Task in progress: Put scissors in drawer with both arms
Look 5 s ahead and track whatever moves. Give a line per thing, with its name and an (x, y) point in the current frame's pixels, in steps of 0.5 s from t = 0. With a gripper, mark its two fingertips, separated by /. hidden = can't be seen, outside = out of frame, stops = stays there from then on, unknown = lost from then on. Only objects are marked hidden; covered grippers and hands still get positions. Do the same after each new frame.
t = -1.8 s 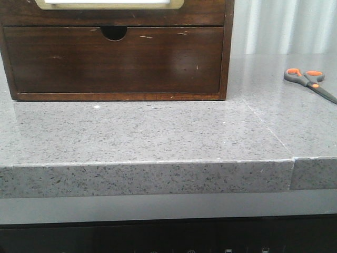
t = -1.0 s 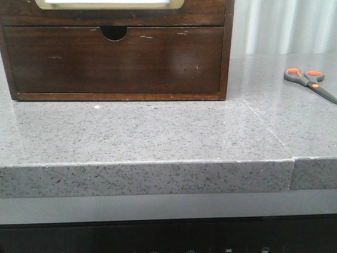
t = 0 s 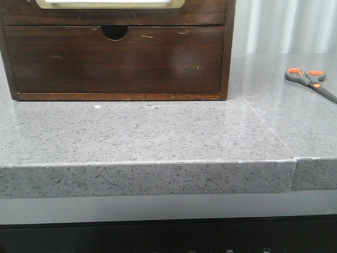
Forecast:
wooden drawer with white handle: (113, 12) (113, 12) (113, 12) (113, 12) (113, 12) (113, 12) (113, 12) (113, 12) (113, 12) (117, 14) (122, 15)
left gripper: outside outside outside outside outside outside outside (69, 27)/(64, 0) (75, 13)/(71, 0) (58, 13)/(54, 0) (35, 15)/(32, 0)

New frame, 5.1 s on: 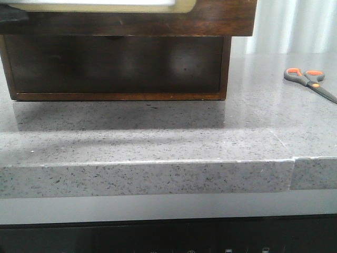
grey and orange scissors: (310, 83) (310, 83) (310, 83) (310, 83) (310, 83) (310, 83) (310, 83) (310, 83) (310, 83) (311, 81) (318, 32)
left gripper: (28, 16)/(26, 0) (25, 36)/(20, 0) outside outside outside outside outside outside outside outside outside
right gripper: outside outside outside outside outside outside outside (316, 75)/(336, 74) (305, 86)/(335, 85) (315, 90)/(328, 89) (327, 42)/(335, 43)

